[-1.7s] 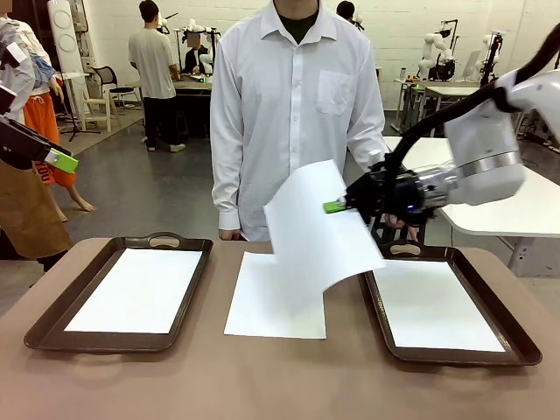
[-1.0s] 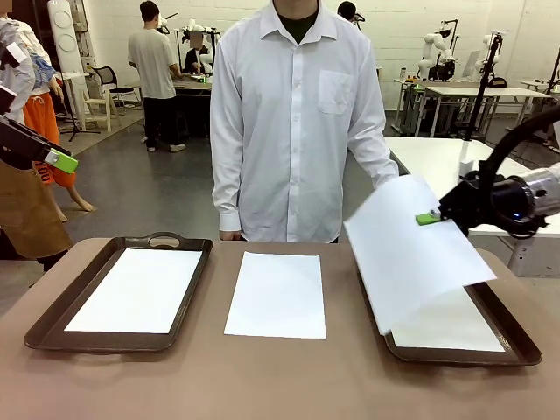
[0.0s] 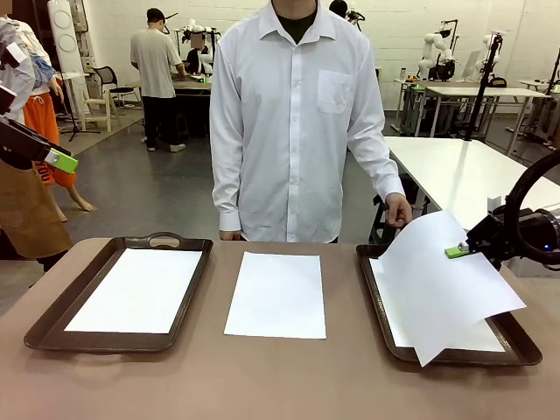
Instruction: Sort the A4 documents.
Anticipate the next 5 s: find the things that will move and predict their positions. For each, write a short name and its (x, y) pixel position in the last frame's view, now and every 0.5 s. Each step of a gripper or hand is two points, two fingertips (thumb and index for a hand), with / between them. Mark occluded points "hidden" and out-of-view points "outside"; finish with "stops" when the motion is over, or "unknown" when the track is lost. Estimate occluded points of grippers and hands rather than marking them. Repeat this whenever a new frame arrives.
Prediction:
white A4 sheet: (444, 283) (434, 287) (423, 290) (432, 300) (434, 300) (433, 299) (436, 300) (441, 305) stops
hand on the right: (391, 221)/(411, 236) (392, 221)/(412, 237) (392, 221)/(413, 238) (393, 221)/(417, 241) (393, 221)/(417, 241) (393, 221)/(417, 241) (393, 221)/(417, 241) (393, 221)/(417, 241) (374, 223)/(392, 237) (344, 230)/(352, 234) (341, 236)/(344, 241)
robot's right gripper: (448, 257)/(448, 257) (436, 240)/(436, 240) (432, 269)/(431, 269) (443, 285)/(443, 284) (445, 285)/(444, 284) (447, 285)/(445, 284) (457, 291)/(444, 279) (478, 294)/(451, 276) (488, 284)/(456, 269) stops

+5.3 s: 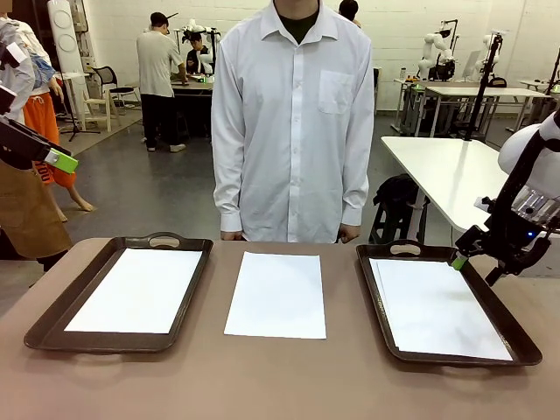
white A4 sheet: (278, 296) (278, 296) (278, 296) (278, 296) (278, 296) (278, 296) (278, 296) (279, 291) (286, 237) (293, 210) (285, 218)
hand on the left: (239, 241)/(233, 246) (238, 241)/(232, 245) (237, 240)/(231, 245) (237, 240)/(231, 244) (237, 240)/(231, 244) (241, 244)/(233, 248) (252, 252)/(237, 257) (255, 248)/(241, 253) (257, 205)/(249, 213) (262, 187)/(253, 193) (256, 193)/(248, 202)
hand on the right: (339, 237)/(343, 242) (338, 237)/(342, 242) (338, 236)/(342, 242) (338, 236)/(342, 242) (338, 237)/(342, 243) (334, 233)/(339, 238) (323, 224)/(328, 226) (321, 222)/(325, 234) (320, 212)/(325, 238) (320, 198)/(330, 211) (315, 196)/(329, 199)
robot's right gripper: (488, 284)/(456, 269) (488, 273)/(456, 263) (460, 179)/(436, 188) (473, 150)/(473, 156) (482, 153)/(484, 156) stops

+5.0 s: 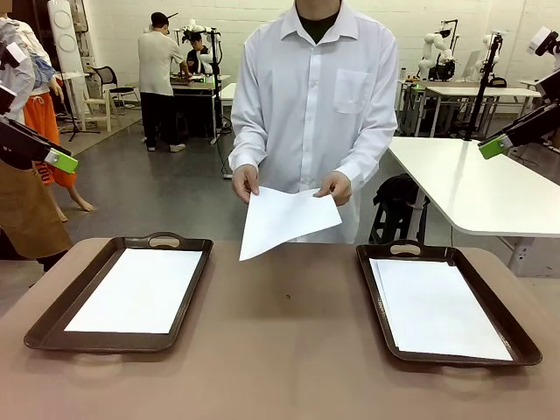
white A4 sheet: (285, 218) (290, 210) (276, 210) (274, 206) (272, 201) (267, 199) (264, 200) (260, 204) stops
hand on the left: (256, 193)/(248, 202) (251, 195)/(244, 200) (242, 194)/(233, 194) (241, 191)/(231, 191) (240, 188)/(229, 188) (233, 187)/(223, 187) (228, 188)/(219, 190) (226, 190)/(217, 192) stops
hand on the right: (315, 196)/(329, 199) (326, 198)/(332, 203) (391, 216)/(411, 239) (397, 220)/(420, 241) (403, 224)/(428, 244) (399, 226)/(427, 244) (393, 223)/(419, 242) stops
robot's right gripper: (482, 151)/(482, 154) (482, 151)/(482, 154) (482, 151)/(482, 154) (482, 151)/(482, 154) (482, 151)/(482, 154) (482, 151)/(482, 154) (471, 171)/(467, 169) (413, 210)/(403, 197) (372, 215)/(361, 195) (341, 221)/(330, 198) (317, 216)/(307, 189)

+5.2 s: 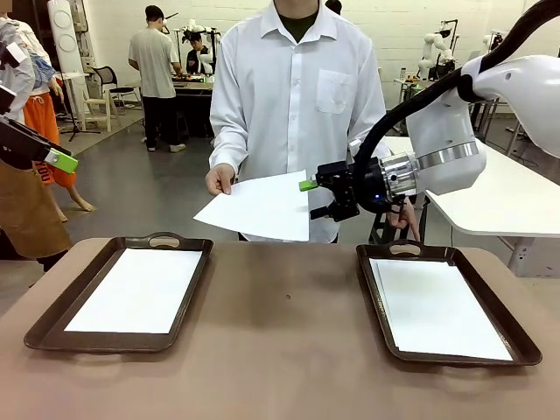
white A4 sheet: (261, 207) (261, 207) (260, 207) (260, 207) (256, 207) (255, 207) (259, 212) (273, 220) (277, 220) (277, 220) (321, 235)
hand on the left: (227, 193)/(218, 195) (227, 193)/(217, 195) (226, 193)/(216, 195) (226, 193)/(216, 195) (226, 193)/(216, 195) (226, 192)/(216, 194) (229, 204)/(221, 209) (239, 234)/(235, 240) (235, 237)/(228, 241) stops
robot's right gripper: (309, 215)/(298, 188) (296, 218)/(288, 189) (288, 213)/(283, 183) (283, 208)/(281, 191) (282, 202)/(281, 198) (281, 200)/(281, 200) (281, 200)/(281, 199) (282, 199)/(282, 199) (282, 199)/(282, 199) (282, 199)/(282, 198) (308, 198)/(308, 198)

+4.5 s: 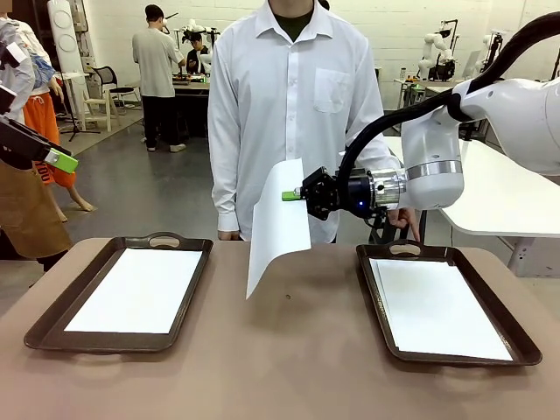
white A4 sheet: (277, 220) (321, 235) (365, 251) (402, 266) (415, 283) (429, 298) (442, 305) (438, 301) (437, 301) (438, 303) (440, 307)
hand on the right: (394, 222)/(418, 241) (393, 222)/(417, 241) (392, 221)/(416, 240) (392, 220)/(416, 239) (392, 220)/(416, 239) (392, 220)/(416, 239) (392, 220)/(417, 240) (392, 220)/(417, 240) (392, 220)/(417, 240) (392, 220)/(417, 240) (388, 213)/(398, 219)
robot's right gripper: (282, 199)/(282, 198) (308, 198)/(308, 198) (378, 219)/(378, 219) (405, 233)/(405, 233) (427, 264)/(427, 263) (445, 279)/(445, 279) (462, 290)/(462, 290) (453, 283)/(453, 283) (459, 290)/(450, 284) (477, 286)/(453, 275) (488, 277)/(455, 266)

